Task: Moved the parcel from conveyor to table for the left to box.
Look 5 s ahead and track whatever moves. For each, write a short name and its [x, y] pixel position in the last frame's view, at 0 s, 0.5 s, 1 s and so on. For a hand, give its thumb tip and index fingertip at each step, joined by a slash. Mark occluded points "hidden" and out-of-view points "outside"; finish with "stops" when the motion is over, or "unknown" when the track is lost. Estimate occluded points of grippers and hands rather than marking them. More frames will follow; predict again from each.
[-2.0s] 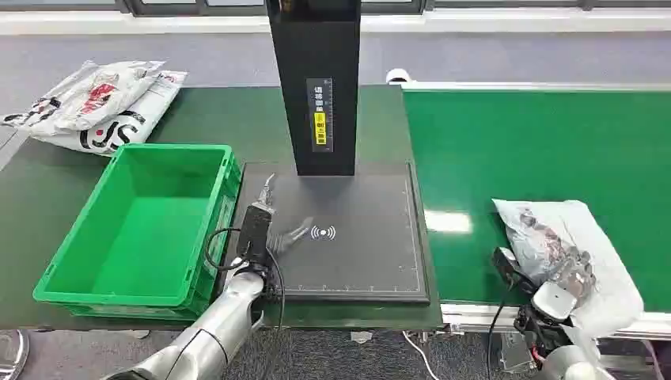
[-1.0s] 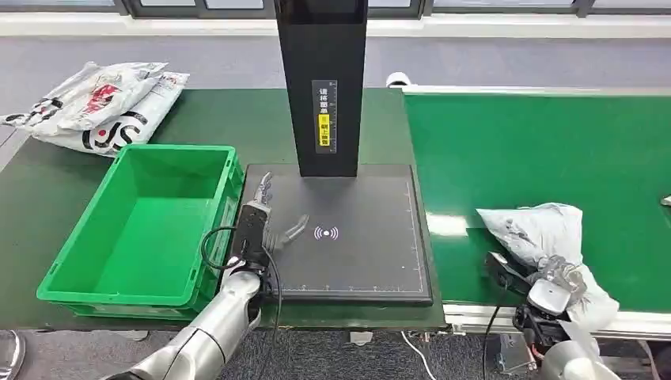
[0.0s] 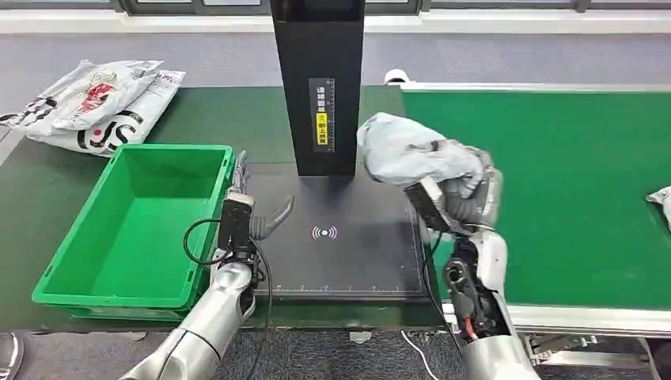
crumpled white parcel bag: [424, 158] [335, 226] [330, 231] [339, 227] [355, 243] [361, 243] [366, 246] [359, 249] [352, 222] [252, 107] [111, 164]
long white parcel bag with dark red mark: [667, 212] [667, 217] [666, 224] [664, 229] [662, 233] [660, 237] [656, 242] [651, 245] [648, 247] [643, 249] [636, 250]
left robot hand: [291, 196]/[245, 152] [294, 202]/[244, 147] [283, 182]/[229, 138] [294, 198]/[248, 144] [319, 217]/[286, 158] [359, 255]/[351, 200] [375, 268]/[383, 250] [359, 273]/[367, 252] [347, 226]/[345, 202] [233, 118]/[215, 82] [126, 149]/[92, 136]
right robot hand: [442, 183]/[468, 153] [344, 240]/[358, 211] [344, 257]/[341, 223] [376, 221]/[406, 152] [404, 195]/[451, 135] [416, 184]/[454, 140] [415, 185]/[452, 146] [413, 192]/[450, 155] [413, 197]/[450, 160] [417, 195]/[455, 160] [418, 197]/[456, 162]

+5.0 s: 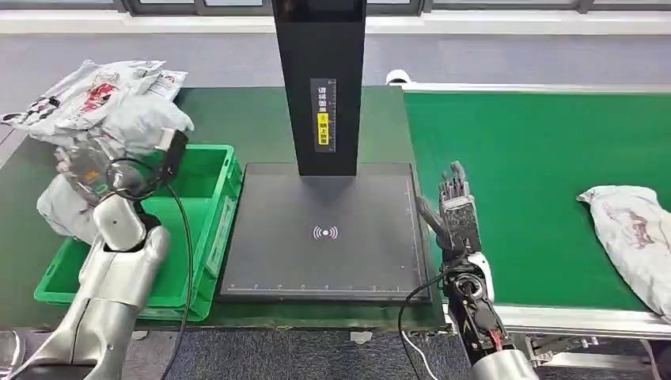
crumpled white parcel bag: [111, 164] [142, 195] [157, 195] [167, 197] [173, 199] [179, 203] stops
long white parcel bag with dark red mark: [636, 250] [629, 250] [624, 250] [619, 250] [613, 250] [607, 250] [602, 250] [596, 250] [589, 250] [582, 250] [577, 250]
left robot hand: [126, 149]/[92, 136] [185, 190]/[159, 157] [191, 179]/[155, 139] [199, 170]/[166, 128] [210, 161]/[188, 122] [235, 168]/[243, 132] [319, 205]/[295, 160] [324, 216]/[297, 168] [324, 218]/[297, 171] stops
right robot hand: [418, 197]/[456, 162] [417, 198]/[456, 164] [420, 201]/[458, 166] [423, 200]/[461, 166] [427, 197]/[463, 164] [428, 188]/[467, 155] [470, 209]/[511, 166] [485, 213]/[551, 185] [519, 254]/[579, 229] [553, 295]/[607, 273] [553, 292]/[609, 276]

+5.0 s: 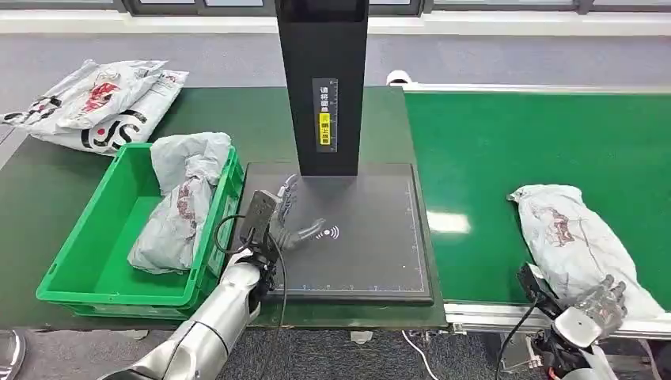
long white parcel bag with dark red mark: [577, 250] [564, 250] [512, 197] [461, 150] [374, 191] [362, 197] [360, 208] [368, 219] [372, 228] [369, 225] [338, 180]
flat white parcel bag with red print: hidden hidden [669, 199] [668, 205] [667, 212] [666, 223] [665, 226] [664, 231] [661, 236] [659, 240] [655, 244]
left robot hand: [323, 222]/[297, 175] [321, 223]/[294, 177] [312, 220]/[282, 175] [305, 209]/[272, 163] [304, 193]/[268, 146] [297, 184]/[257, 135] [283, 186]/[238, 138] [308, 204]/[273, 148] [336, 234]/[324, 197] [352, 247]/[356, 224] [320, 191]/[307, 164]
right robot hand: [553, 292]/[609, 276] [559, 297]/[591, 288] [532, 240]/[561, 229] [485, 204]/[514, 190] [387, 244]/[407, 224] [374, 255]/[383, 225] [366, 265]/[392, 192] [436, 211]/[480, 150] [436, 197]/[478, 149] [436, 188]/[477, 150] [434, 197]/[475, 160]

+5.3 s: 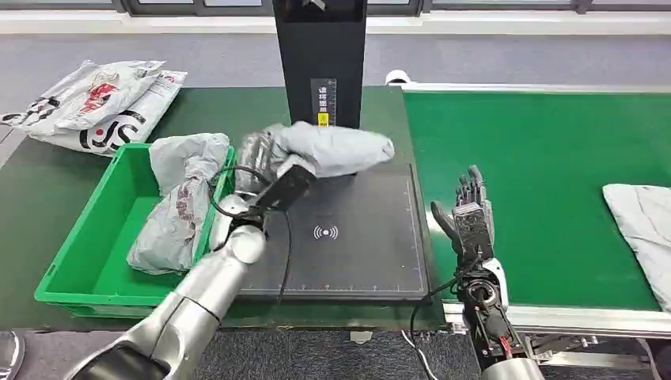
long white parcel bag with dark red mark: [320, 152] [206, 152] [117, 155] [127, 170] [137, 185] [145, 196] stops
flat white parcel bag with red print: [652, 246] [647, 247] [642, 249] [637, 249] [632, 250] [627, 250] [621, 250] [616, 250] [611, 249] [606, 249] [600, 249]
left robot hand: [301, 157]/[278, 128] [198, 152]/[168, 130] [121, 148]/[85, 132] [145, 154]/[112, 131] [169, 160]/[138, 131] [184, 163]/[153, 129] [185, 163]/[152, 127] [263, 191]/[251, 148] [302, 211]/[281, 161] [325, 223]/[298, 171] [323, 225]/[296, 174]
right robot hand: [433, 203]/[474, 166] [437, 204]/[479, 169] [441, 205]/[484, 172] [442, 206]/[485, 174] [443, 208]/[487, 175] [445, 209]/[489, 176] [457, 209]/[502, 175] [501, 220]/[553, 179] [533, 257]/[594, 230] [555, 288]/[619, 268] [561, 300]/[619, 281]

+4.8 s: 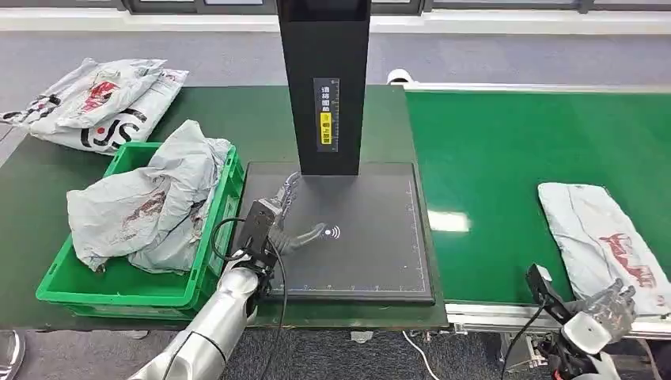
flat white parcel bag with red print: [602, 249] [597, 249] [585, 249] [571, 250] [524, 211] [451, 145] [415, 160] [414, 160] [371, 202] [360, 218] [369, 237]
left robot hand: [324, 225]/[298, 173] [322, 226]/[294, 176] [318, 229]/[289, 180] [314, 228]/[287, 180] [306, 222]/[275, 174] [295, 212]/[257, 164] [290, 205]/[251, 158] [289, 204]/[250, 157] [288, 193]/[247, 145] stops
right robot hand: [560, 300]/[619, 280] [563, 300]/[619, 281] [559, 295]/[590, 283] [556, 288]/[585, 282] [529, 254]/[555, 247] [488, 202]/[510, 189] [435, 208]/[456, 192] [432, 208]/[453, 192] [374, 260]/[387, 238] [356, 275]/[366, 242] [367, 271]/[388, 203]

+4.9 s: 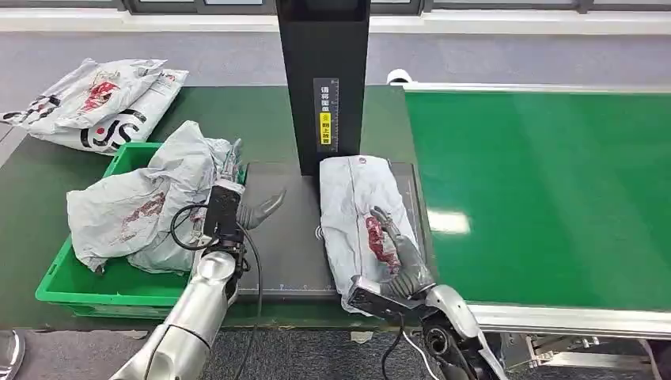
flat white parcel bag with red print: [369, 236] [371, 241] [372, 247] [366, 233] [359, 219] [334, 194] [235, 125] [137, 130] [110, 151] [120, 177] [144, 196]
left robot hand: [284, 188]/[240, 140] [301, 206]/[267, 145] [354, 258]/[363, 229] [345, 239]/[351, 212] [336, 221]/[339, 194] [309, 194]/[304, 172] [216, 135]/[176, 132] [130, 144]/[90, 136] [108, 158]/[74, 148] [138, 177]/[110, 164] [189, 194]/[166, 178]
right robot hand: [358, 280]/[374, 209] [405, 236]/[442, 180] [435, 210]/[476, 166] [437, 211]/[477, 168] [438, 213]/[479, 170] [440, 214]/[481, 172] [443, 216]/[485, 174] [443, 213]/[485, 172] [442, 208]/[484, 167] [436, 205]/[477, 163] [426, 206]/[465, 163]

